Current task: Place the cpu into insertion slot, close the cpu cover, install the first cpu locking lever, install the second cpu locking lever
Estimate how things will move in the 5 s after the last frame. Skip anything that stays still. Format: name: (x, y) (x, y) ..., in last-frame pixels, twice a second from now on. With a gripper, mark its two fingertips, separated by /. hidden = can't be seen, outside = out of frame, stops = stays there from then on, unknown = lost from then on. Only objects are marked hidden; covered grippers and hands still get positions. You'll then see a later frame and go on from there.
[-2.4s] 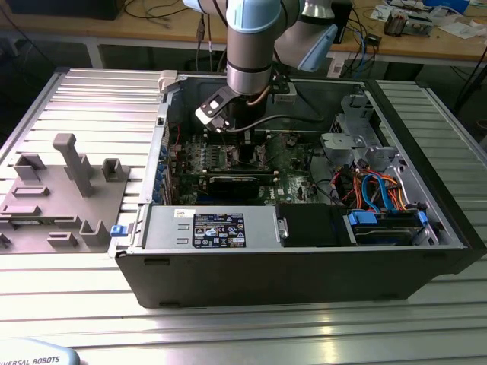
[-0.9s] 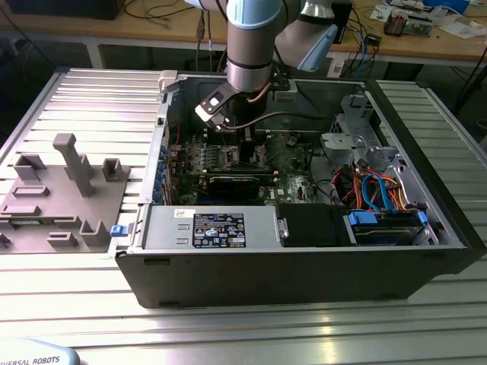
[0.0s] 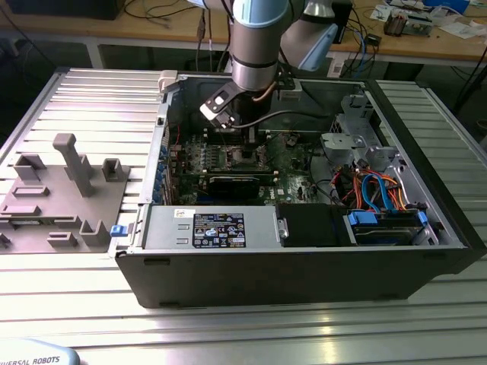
gripper: (246, 157)/(246, 154) (248, 153)/(248, 152) (249, 149)/(249, 148) (249, 145)/(249, 144) (249, 141)/(249, 141) (250, 138)/(250, 138) (250, 136)/(250, 136) (250, 134)/(250, 134) (251, 130)/(251, 130) stops

